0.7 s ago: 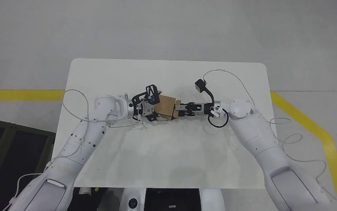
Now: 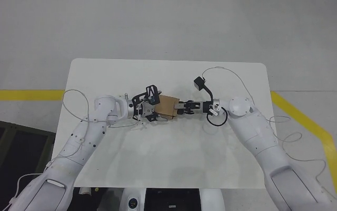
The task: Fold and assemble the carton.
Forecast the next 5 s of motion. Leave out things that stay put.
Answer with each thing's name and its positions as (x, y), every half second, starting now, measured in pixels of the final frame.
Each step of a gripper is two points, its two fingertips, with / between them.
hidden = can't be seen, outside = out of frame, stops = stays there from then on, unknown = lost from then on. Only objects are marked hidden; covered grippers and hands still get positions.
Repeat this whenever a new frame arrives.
robot's left gripper: (160, 92)/(167, 122) (160, 93)/(167, 122) (160, 93)/(167, 122) (160, 93)/(166, 122) (160, 93)/(166, 122) (158, 91)/(164, 121) (142, 72)/(152, 103) (123, 54)/(142, 78) (112, 48)/(133, 66) stops
robot's right gripper: (173, 106)/(175, 107) (172, 106)/(173, 107) (177, 105)/(178, 107) (181, 106)/(181, 106) (174, 107)/(174, 107) (177, 104)/(178, 104) (188, 97)/(190, 96) (220, 78)/(224, 68) (241, 67)/(250, 57) stops

